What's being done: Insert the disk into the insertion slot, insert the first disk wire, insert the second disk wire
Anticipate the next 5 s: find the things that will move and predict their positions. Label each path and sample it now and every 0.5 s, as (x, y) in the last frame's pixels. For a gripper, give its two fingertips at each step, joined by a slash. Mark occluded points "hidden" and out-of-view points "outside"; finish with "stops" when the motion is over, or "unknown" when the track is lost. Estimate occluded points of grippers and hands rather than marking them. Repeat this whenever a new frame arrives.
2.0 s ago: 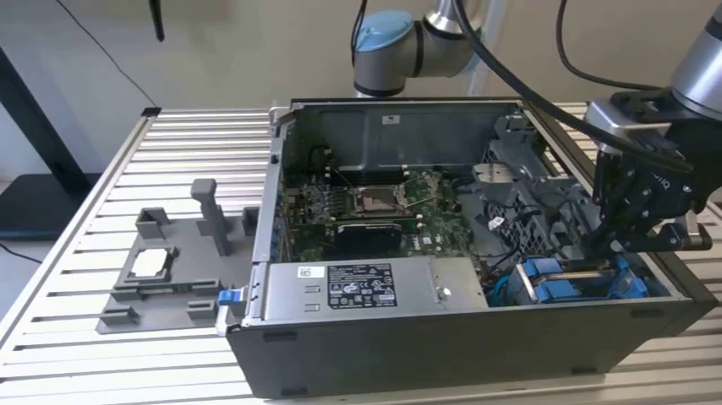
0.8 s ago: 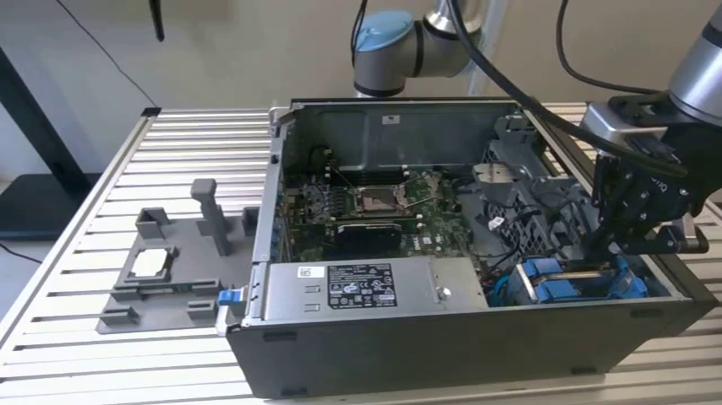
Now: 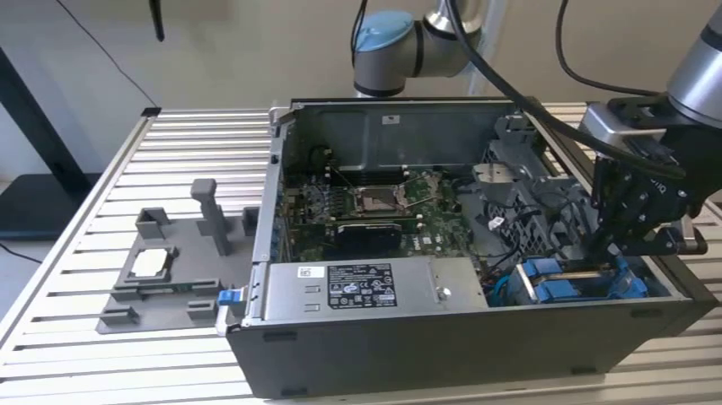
gripper: (592, 251)/(596, 257) (591, 252)/(595, 259) (590, 253)/(594, 260) (590, 253)/(594, 260) (589, 253)/(594, 261) (589, 250)/(596, 262) (593, 244)/(601, 256) (598, 237)/(606, 250) (601, 232)/(609, 244) (603, 228)/(611, 240) (602, 225)/(610, 237)

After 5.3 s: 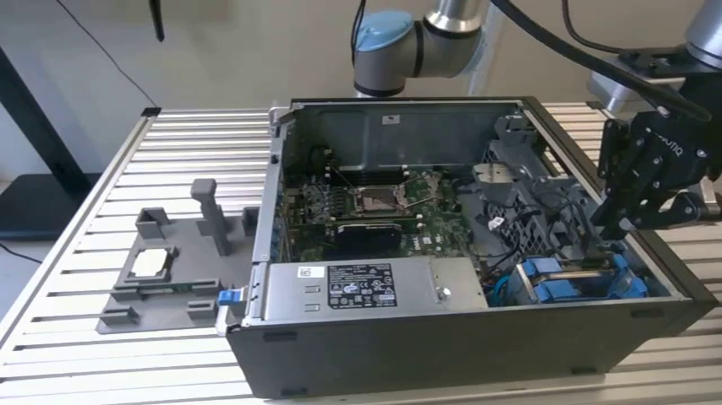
gripper: (599, 223)/(607, 235) (594, 219)/(602, 231) (588, 213)/(595, 225) (584, 210)/(591, 222) (582, 208)/(590, 220) (580, 207)/(588, 219) (575, 207)/(583, 219) (572, 207)/(580, 219) (570, 207)/(578, 219) (566, 207)/(575, 219) (564, 207)/(572, 219)

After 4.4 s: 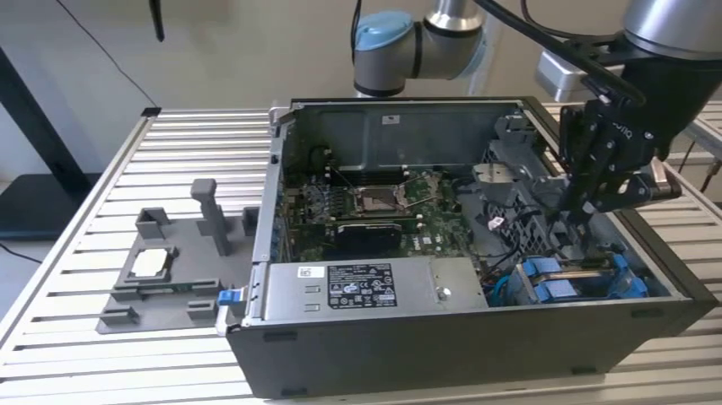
gripper: (567, 207)/(575, 219) (564, 207)/(573, 219) (562, 207)/(571, 219) (560, 207)/(569, 218) (558, 207)/(567, 218) (556, 207)/(566, 218) (553, 206)/(562, 218) (547, 202)/(555, 213) stops

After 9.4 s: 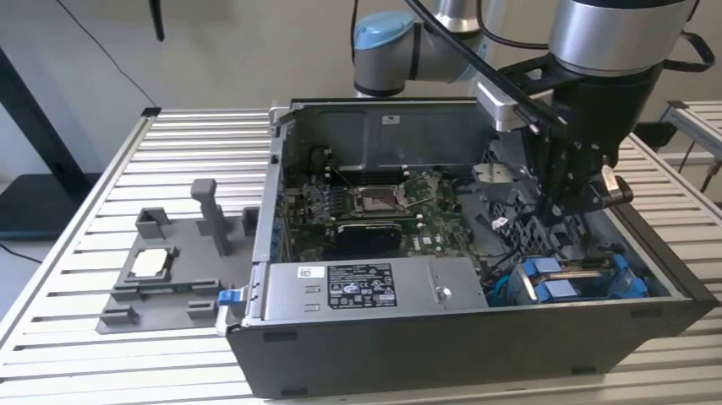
black disk data cable: (527, 215) (529, 215) (531, 215) (533, 216) (535, 216) (539, 218) (541, 220) (544, 223) (546, 225) stops
gripper: (545, 215)/(549, 219) (549, 216)/(552, 220) (552, 218)/(555, 222) (554, 220)/(558, 224) (556, 222)/(559, 226) (560, 226)/(563, 231) (563, 231)/(566, 235) (564, 234)/(568, 239) (566, 238)/(569, 243) (566, 242)/(570, 246) (568, 245)/(571, 249)

